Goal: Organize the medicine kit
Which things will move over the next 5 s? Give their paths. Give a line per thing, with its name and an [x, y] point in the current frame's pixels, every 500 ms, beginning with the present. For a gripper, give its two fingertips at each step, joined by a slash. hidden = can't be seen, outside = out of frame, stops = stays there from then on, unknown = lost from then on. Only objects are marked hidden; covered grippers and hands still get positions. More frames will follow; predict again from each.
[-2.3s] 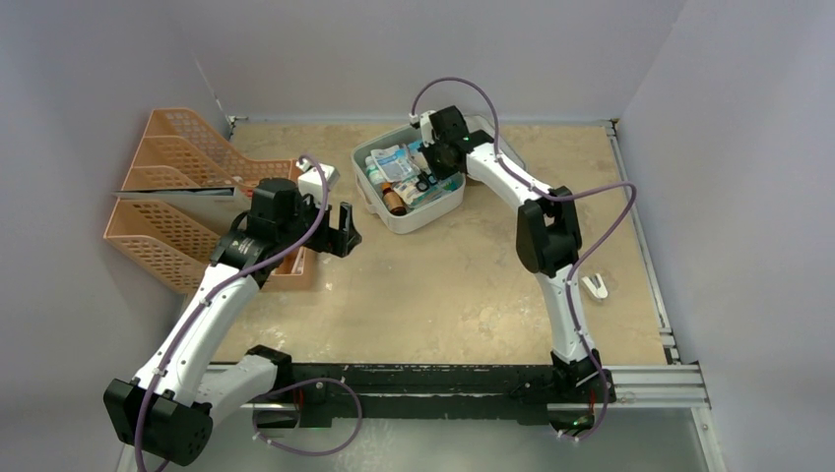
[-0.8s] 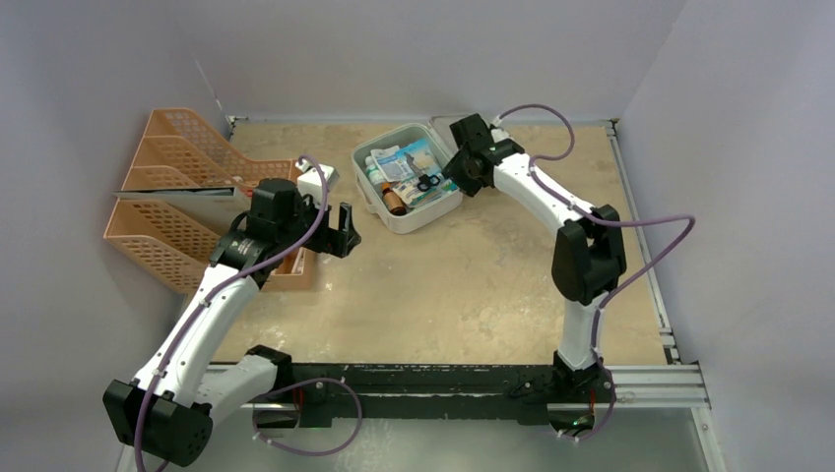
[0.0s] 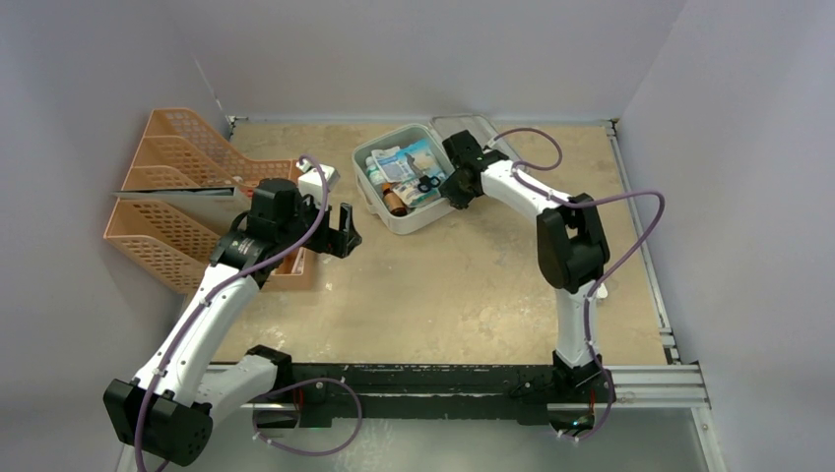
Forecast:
light grey zippered medicine case: [431, 172] [439, 197] [446, 223] [446, 227] [446, 227] [446, 227] [449, 223] [457, 208] [450, 207] [440, 221] [430, 239]
robot's left gripper: [329, 227]/[361, 239] [330, 228]/[362, 239] [331, 231]/[362, 242] [331, 223]/[366, 232] [355, 218]/[381, 223] [365, 234]/[384, 237] [374, 241]/[385, 242] [375, 242]/[386, 243] [374, 241]/[388, 243] [357, 219]/[383, 223] [344, 191]/[373, 199]
robot's right gripper: [446, 197]/[453, 203] [464, 220]/[471, 224] [476, 255]/[486, 258] [467, 243]/[496, 250] [487, 216]/[512, 235] [490, 204]/[502, 228] [490, 194]/[499, 214] [494, 187]/[508, 200] [499, 174]/[515, 182] [495, 182]/[506, 187] [465, 202]/[476, 209]

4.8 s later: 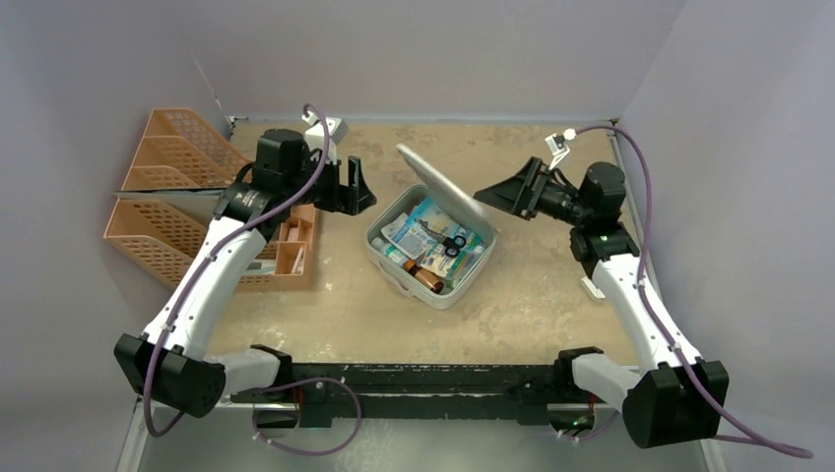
light grey zippered medicine case: [432, 235] [428, 245] [428, 245] [425, 244] [415, 243] stops
robot's left gripper: [347, 192]/[376, 199] [345, 199]/[373, 207] [360, 220]/[384, 223] [359, 233]/[379, 236] [358, 234]/[379, 236] [357, 238]/[374, 240] [366, 243]/[377, 245] [376, 227]/[384, 227] [366, 210]/[382, 211] [354, 206]/[378, 209] [363, 212]/[383, 213]
robot's right gripper: [476, 194]/[486, 198] [473, 209]/[492, 220] [474, 246]/[492, 257] [456, 254]/[471, 263] [440, 267]/[460, 271] [473, 237]/[506, 237] [486, 231]/[508, 233] [483, 244]/[498, 245] [479, 248]/[494, 249] [490, 247]/[509, 251] [463, 256]/[479, 266]

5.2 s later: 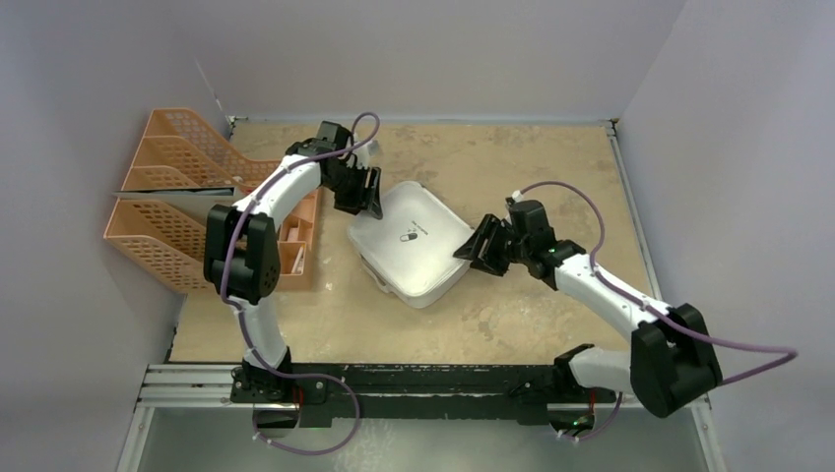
light grey zippered medicine case: [414, 244] [424, 243] [455, 235] [455, 235] [455, 235] [452, 235] [446, 234] [443, 229] [442, 224] stops
robot's left gripper: [366, 215]/[383, 216] [374, 238]/[388, 236] [416, 261]/[433, 261] [413, 189]/[436, 194] [409, 201]/[427, 204] [412, 205]/[426, 207] [396, 228]/[410, 230] [403, 234]/[416, 233] [392, 220]/[409, 221] [381, 212]/[405, 214] [385, 223]/[405, 223]
robot's right gripper: [456, 254]/[470, 263] [462, 227]/[478, 235] [466, 180]/[489, 189] [496, 191]/[524, 206] [491, 242]/[507, 257] [486, 244]/[494, 252] [480, 236]/[488, 244] [471, 198]/[478, 204] [481, 186]/[498, 194] [472, 218]/[505, 226] [468, 258]/[492, 266]

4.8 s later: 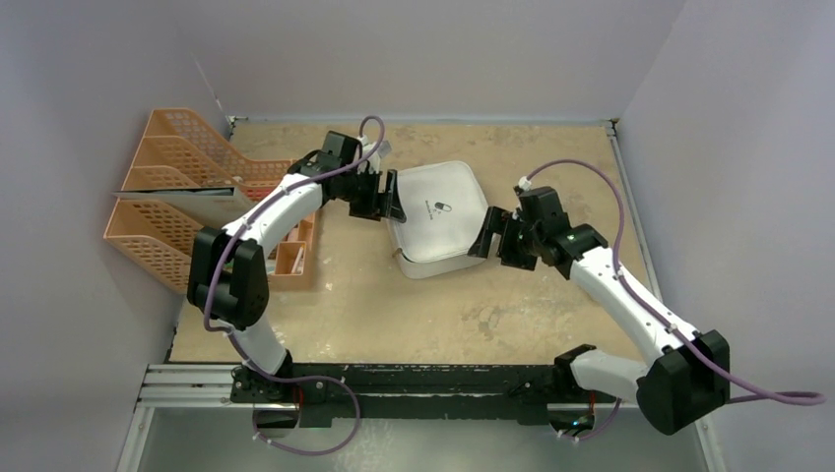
light grey zippered medicine case: [441, 219] [441, 219] [438, 208] [437, 204] [437, 203] [437, 203] [439, 204] [441, 205] [442, 202] stops
robot's left gripper: [384, 218]/[405, 218] [388, 229]/[402, 228] [396, 225]/[397, 225] [399, 222]/[405, 221] [393, 215]/[411, 213] [398, 218]/[403, 218] [413, 225]/[414, 224] [405, 216]/[416, 212] [372, 198]/[386, 191] [372, 211]/[386, 204] [372, 212]/[385, 205]
robot's right gripper: [470, 252]/[500, 260] [463, 256]/[483, 263] [469, 247]/[488, 252] [479, 217]/[506, 223] [455, 236]/[488, 241] [459, 239]/[493, 245] [467, 244]/[493, 250] [436, 262]/[458, 268] [403, 254]/[422, 260] [411, 243]/[427, 250] [435, 251]/[438, 251]

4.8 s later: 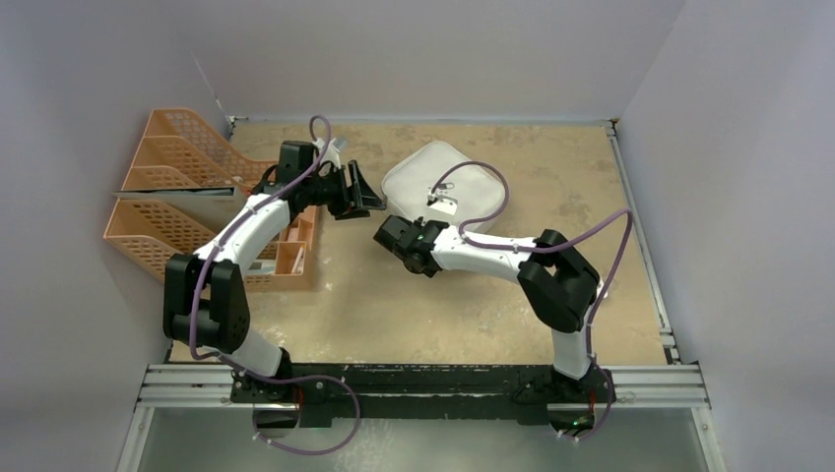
robot's left gripper: [372, 212]/[385, 205] [373, 211]/[386, 204] [396, 219]/[410, 211] [407, 221]/[413, 219] [409, 221]/[410, 221] [410, 224]/[412, 223] [411, 226]/[413, 226] [411, 227]/[412, 226] [412, 227]/[414, 227] [388, 222]/[402, 218] [390, 226]/[406, 220]
robot's right gripper: [427, 248]/[436, 251] [439, 245]/[439, 245] [432, 252]/[432, 252] [430, 257]/[430, 257] [431, 259]/[431, 259] [437, 261]/[437, 261] [442, 263]/[442, 263] [447, 268]/[447, 268] [451, 267]/[451, 267] [436, 269]/[436, 269] [417, 270]/[417, 270]

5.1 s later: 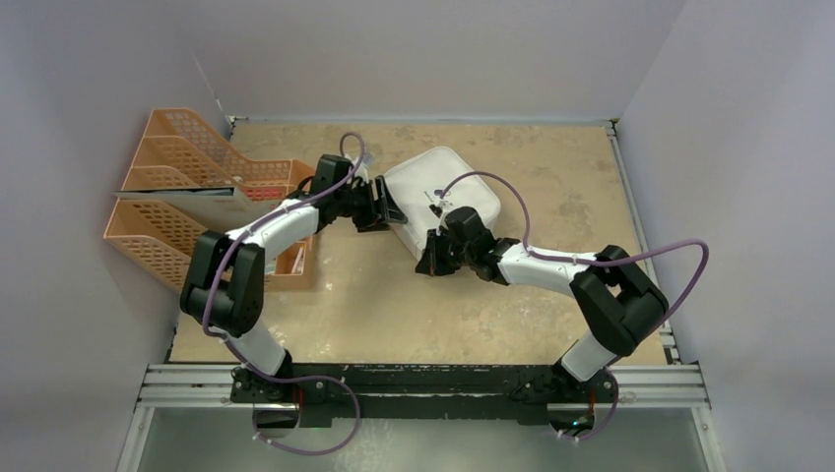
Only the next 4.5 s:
light grey zippered medicine case: [441, 205] [442, 205] [444, 205] [453, 211] [460, 214] [458, 213] [458, 210] [458, 210] [465, 212] [479, 214]
robot's left gripper: [391, 226]/[407, 220] [401, 233]/[417, 226] [409, 234]/[418, 229] [416, 230]/[419, 230] [416, 233]/[418, 233] [416, 234]/[418, 234] [399, 232]/[400, 231] [404, 231]/[419, 226] [428, 244]/[445, 236] [440, 242]/[444, 240]
robot's right gripper: [416, 270]/[416, 270] [417, 270]/[417, 270] [418, 269]/[418, 269] [424, 271]/[424, 271] [433, 272]/[433, 272] [438, 273]/[438, 273] [454, 273]/[454, 273] [446, 275]/[446, 275] stops

